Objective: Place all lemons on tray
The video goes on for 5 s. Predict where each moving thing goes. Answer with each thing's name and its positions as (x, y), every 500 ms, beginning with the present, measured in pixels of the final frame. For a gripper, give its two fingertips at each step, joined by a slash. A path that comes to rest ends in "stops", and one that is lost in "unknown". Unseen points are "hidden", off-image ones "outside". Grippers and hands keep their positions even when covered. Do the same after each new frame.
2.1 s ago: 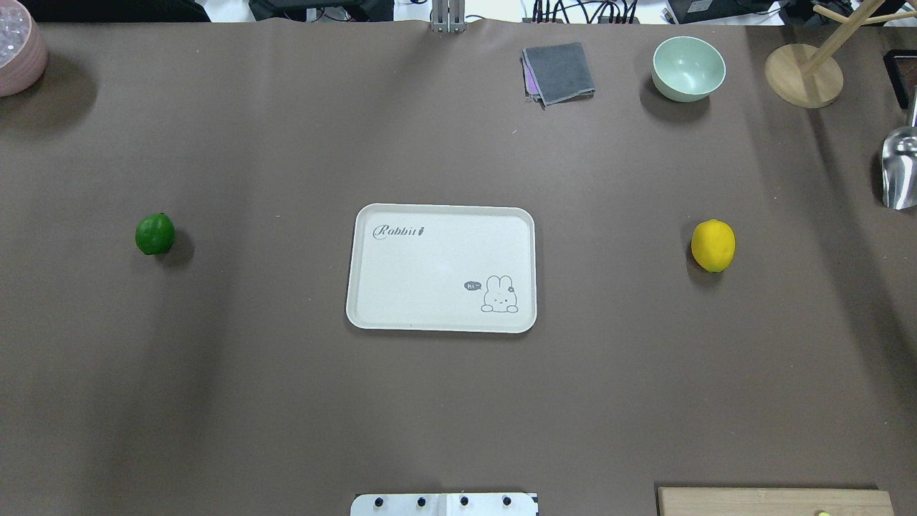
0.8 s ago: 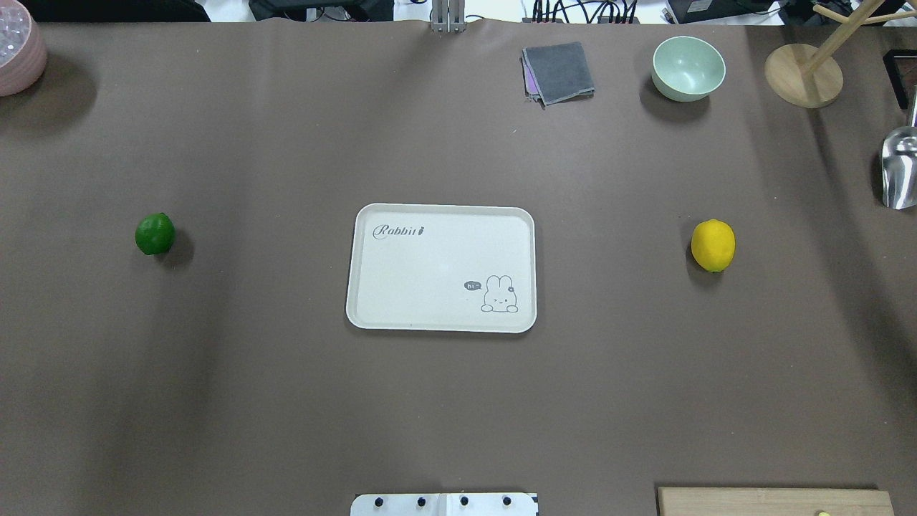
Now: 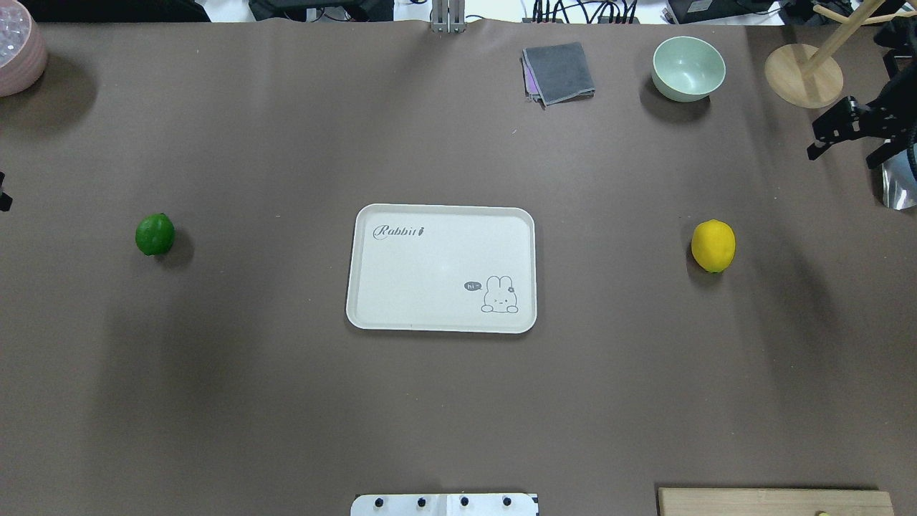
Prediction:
green lemon: (155, 234) (155, 234) (155, 234) (155, 234) (155, 234) (154, 233) (145, 222) (145, 214) (166, 197) (201, 185) (221, 193)
yellow lemon: (714, 245) (714, 245) (714, 245) (714, 245) (714, 245) (714, 245) (715, 247) (709, 234) (667, 193) (576, 167) (529, 197)
robot's left gripper: outside/(18, 206) (46, 234)/(103, 230) (109, 232)/(162, 229) (125, 233)/(173, 232) (137, 234)/(181, 234) (148, 231)/(174, 232) (137, 220)/(165, 220) (131, 214)/(163, 213) (153, 197)/(187, 194) (186, 187)/(221, 182) (209, 197)/(243, 191)
robot's right gripper: (812, 157)/(869, 165) (735, 159)/(788, 163) (700, 186)/(750, 186) (696, 209)/(744, 207) (691, 224)/(738, 222) (690, 241)/(736, 238) (696, 254)/(735, 251) (695, 244)/(729, 242) (648, 197)/(682, 197) (559, 171)/(593, 174) (509, 204)/(542, 204)

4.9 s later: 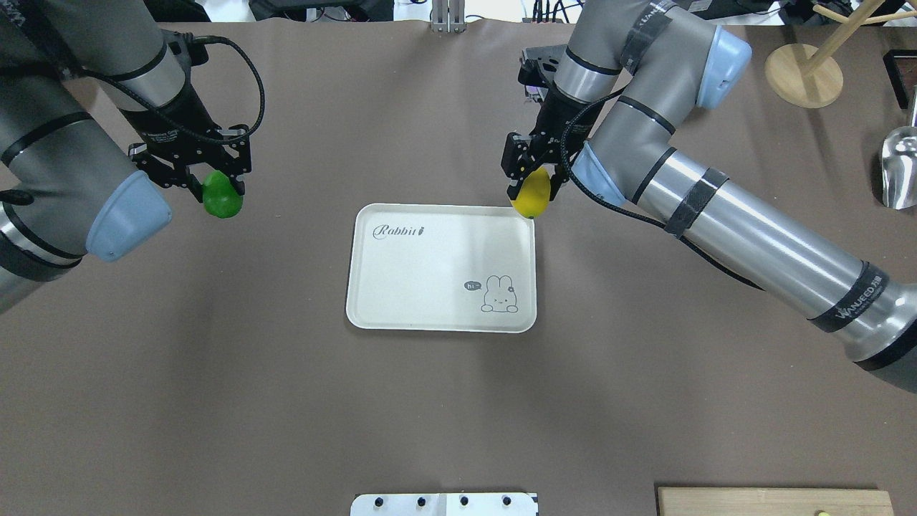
green lemon: (221, 193) (226, 193) (260, 200) (298, 206) (371, 222) (413, 242) (438, 255) stops
yellow lemon: (532, 192) (517, 222) (513, 239) (510, 254) stops
robot's left gripper: (208, 197)/(242, 191) (215, 196)/(247, 190) (240, 199)/(271, 192) (302, 213)/(333, 204) (360, 229)/(389, 219) (401, 247)/(427, 236) (424, 260)/(449, 247) (426, 266)/(463, 246) (321, 254)/(372, 234) (180, 204)/(239, 194) (59, 223)/(121, 223)
robot's right gripper: (513, 197)/(547, 198) (495, 238)/(527, 237) (495, 258)/(527, 255) (502, 235)/(548, 233) (546, 181)/(590, 185) (663, 189)/(705, 196) (748, 228)/(793, 231) (859, 209)/(913, 208) outside outside outside

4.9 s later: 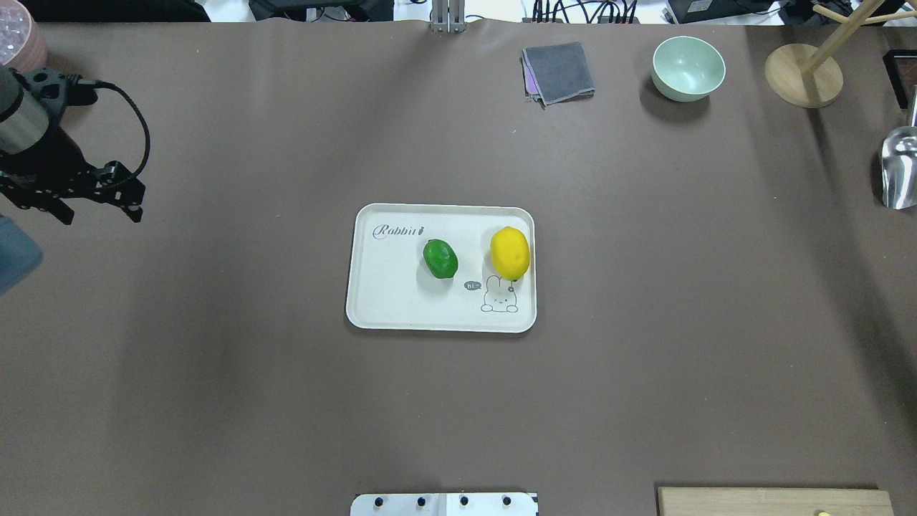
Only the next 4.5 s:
robot's left gripper: (75, 219)/(138, 218) outside/(26, 227) outside outside outside outside outside stops

